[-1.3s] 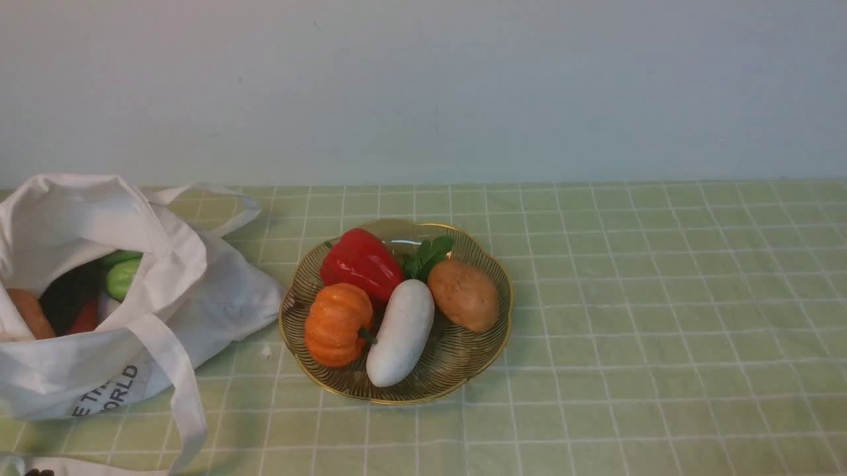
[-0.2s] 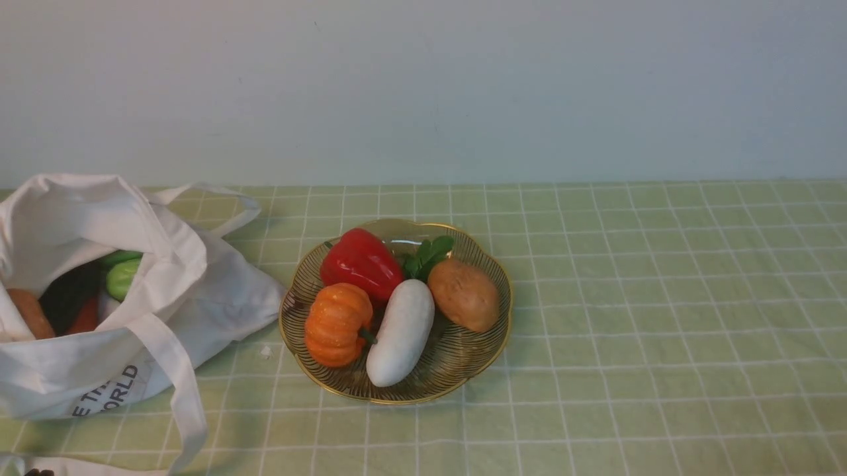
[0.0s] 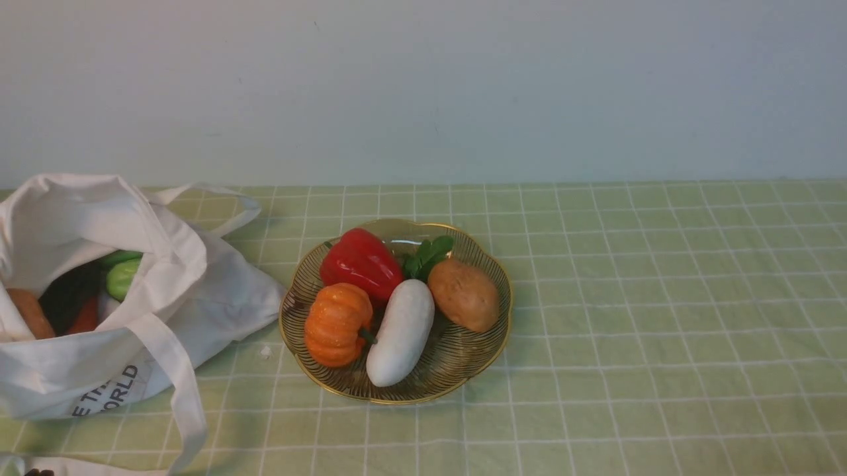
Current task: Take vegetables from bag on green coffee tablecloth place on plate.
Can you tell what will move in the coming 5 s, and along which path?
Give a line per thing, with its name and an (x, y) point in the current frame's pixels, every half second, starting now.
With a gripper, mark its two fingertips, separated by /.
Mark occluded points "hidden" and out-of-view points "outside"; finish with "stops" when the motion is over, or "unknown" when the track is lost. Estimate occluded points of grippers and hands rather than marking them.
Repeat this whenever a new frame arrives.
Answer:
large brown potato: (24, 321) (24, 321) (24, 321) (24, 321) (24, 321) (17, 327) (5, 335) (0, 341) (0, 346) (0, 346) hidden
white cloth tote bag: (122, 301) (122, 301) (122, 301) (122, 301) (122, 301) (117, 304) (107, 310) (101, 317) (98, 323) stops
robot's left gripper: outside (15, 420)/(15, 420) outside (94, 202)/(94, 202) (75, 236)/(75, 236) outside outside/(15, 286) outside/(5, 320) outside outside outside

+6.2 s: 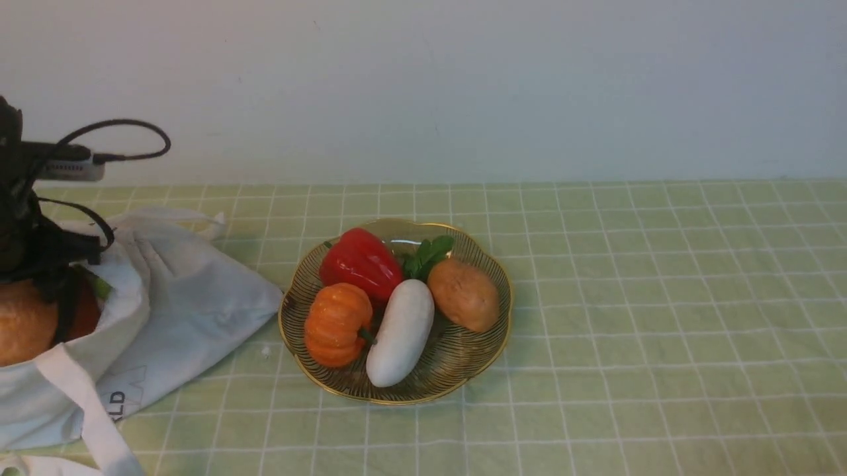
large brown potato: (23, 319) (187, 263) (376, 281) (434, 318) (447, 326) stops
robot's left gripper: outside/(40, 291) (165, 190)/(213, 201) (411, 256)/(451, 272) (437, 282)/(478, 296) (406, 244)/(451, 260) (303, 51)/(303, 51) (143, 178)/(143, 178) (46, 144)/(46, 144) (25, 226)/(25, 226) (2, 430)/(2, 430) outside

